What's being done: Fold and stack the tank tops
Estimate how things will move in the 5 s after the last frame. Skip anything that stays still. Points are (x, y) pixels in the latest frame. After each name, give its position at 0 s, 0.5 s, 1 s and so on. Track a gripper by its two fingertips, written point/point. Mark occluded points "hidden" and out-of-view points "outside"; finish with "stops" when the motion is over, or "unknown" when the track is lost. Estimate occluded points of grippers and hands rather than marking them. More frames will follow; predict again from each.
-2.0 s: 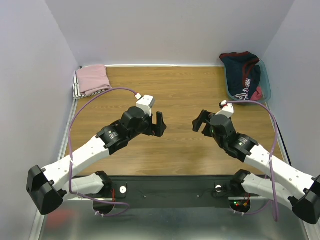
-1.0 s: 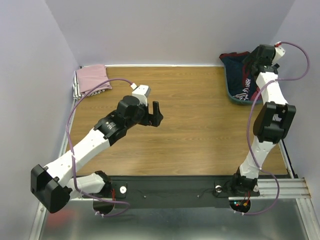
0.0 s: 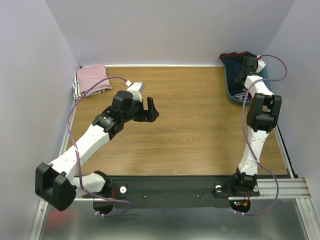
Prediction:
navy tank top with number 23: (242, 75) (246, 70) (255, 58) (207, 101) (174, 113) (177, 113) (180, 113) (178, 111) stops
robot's left gripper: (143, 112)/(159, 114) (142, 112)/(158, 113) (140, 107)/(156, 107) (142, 108)/(157, 105) (140, 130)/(151, 125) (153, 140)/(166, 135) (152, 106)/(152, 106) (142, 104)/(155, 97) (149, 127)/(157, 123) (155, 129)/(164, 125) (160, 127)/(160, 127)
robot's right gripper: (242, 81)/(242, 81) (256, 49)/(256, 49) (281, 13)/(281, 13) (208, 39)/(208, 39) (188, 81)/(199, 86) (209, 119)/(219, 124) (209, 130)/(213, 132) (209, 130)/(214, 133) (209, 126)/(214, 128) (209, 123)/(214, 126) (209, 122)/(214, 124)

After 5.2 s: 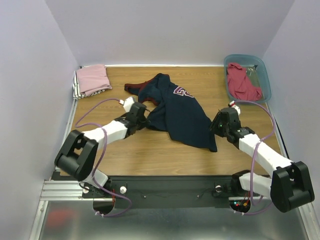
navy tank top with number 23: (176, 110) (167, 115) (165, 116) (165, 116) (165, 116) (160, 112) (158, 100) (163, 93) (168, 79) (195, 71) (222, 77)
robot's left gripper: (147, 122)/(147, 122) (130, 119)/(130, 119) (130, 119)/(130, 119) (131, 119)/(131, 119) (131, 119)/(131, 119) (125, 104)/(125, 104) (91, 55)/(91, 55) (71, 33)/(71, 33) (114, 22)/(114, 22) outside (109, 41)/(109, 41)
robot's right gripper: (209, 127)/(214, 129) (207, 143)/(211, 146) (191, 156)/(196, 158) (191, 162)/(196, 165) (191, 161)/(192, 161) (198, 127)/(198, 127) (240, 56)/(240, 56) (253, 33)/(253, 33) (207, 32)/(207, 32) (229, 2)/(229, 2) (222, 54)/(222, 54)

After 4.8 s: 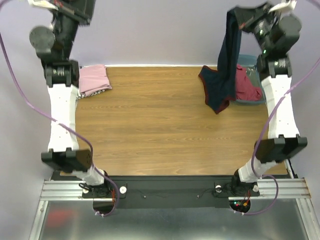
navy tank top with number 23: (223, 70) (220, 86) (220, 84) (220, 82) (219, 83) (218, 87) stops
robot's left gripper: outside (113, 62)/(113, 62) (158, 86)/(159, 85) (185, 97)/(189, 96) (194, 103)/(198, 100) (196, 130)/(199, 126) (201, 133)/(203, 124) (204, 135)/(205, 124) (208, 135)/(209, 123) (210, 136)/(211, 124) (210, 134)/(212, 124)
robot's right gripper: (236, 8)/(236, 8) (224, 64)/(224, 64) (230, 60)/(230, 60) (236, 52)/(236, 52) (243, 39)/(243, 39) (242, 39)/(242, 39) (242, 40)/(242, 40) (242, 41)/(242, 41) (241, 42)/(241, 42) (240, 43)/(240, 43) (244, 38)/(244, 38)

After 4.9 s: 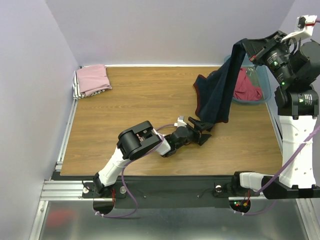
navy tank top with number 23: (218, 89) (216, 90) (216, 90) (215, 91) (215, 91) (214, 91) (210, 101) (204, 113) (202, 116) stops
robot's left gripper: (210, 134)/(212, 124) (206, 130)/(208, 122) (204, 127)/(206, 119) (204, 121)/(206, 115) (204, 119)/(205, 116) (201, 116)/(201, 116) (184, 113)/(184, 113) (157, 133)/(157, 133) (151, 137)/(157, 135) (150, 139)/(158, 136) (158, 137)/(159, 136)
robot's right gripper: (243, 39)/(243, 39) (245, 38)/(245, 38) (244, 39)/(244, 39) (244, 39)/(244, 39) (244, 39)/(244, 39) (244, 40)/(244, 40) (243, 50)/(243, 50) (223, 116)/(223, 116) (225, 116)/(225, 116) stops

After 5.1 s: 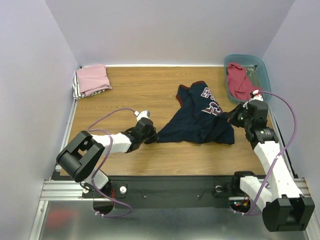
navy tank top with number 23: (201, 118) (198, 106) (176, 80) (178, 92) (166, 59) (166, 44) (170, 97) (169, 106) stops
robot's left gripper: (158, 137)/(158, 137) (143, 84)/(143, 84) (98, 47)/(98, 47) (116, 25)/(116, 25) (126, 8)/(126, 8) (101, 4)/(101, 4) (125, 115)/(125, 115) (125, 135)/(125, 135) (115, 128)/(121, 121) (126, 108)/(129, 105) (134, 93)/(134, 93)
robot's right gripper: (225, 114)/(225, 114) (241, 71)/(241, 71) (284, 35)/(284, 35) (249, 23)/(249, 23) (222, 6)/(222, 6) (240, 16)/(240, 16) (215, 118)/(215, 118) (215, 140)/(216, 140) (217, 127)/(224, 133) (211, 110)/(215, 114) (204, 91)/(207, 93)

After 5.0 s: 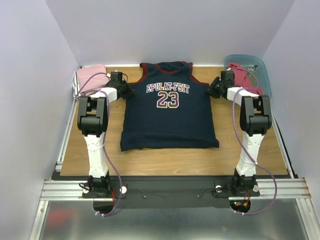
navy tank top with number 23: (169, 107) (171, 101) (171, 101) (171, 101) (171, 101) (171, 101) (171, 101) (172, 100) stops
robot's left gripper: (134, 93)/(134, 93) (137, 82)/(137, 81) (137, 79)/(141, 75) (134, 109)/(136, 107) (129, 138)/(132, 135) (132, 149)/(135, 145) (136, 145)/(138, 143) (139, 132)/(139, 132) (137, 127)/(137, 127) (135, 120)/(135, 120) (136, 119)/(136, 119)
robot's right gripper: (204, 91)/(207, 93) (200, 77)/(202, 79) (200, 73)/(209, 78) (222, 91)/(234, 98) (223, 120)/(232, 126) (221, 123)/(230, 128) (223, 120)/(228, 123) (231, 112)/(232, 113) (225, 123)/(231, 126) (221, 122)/(227, 125) (222, 121)/(225, 122)

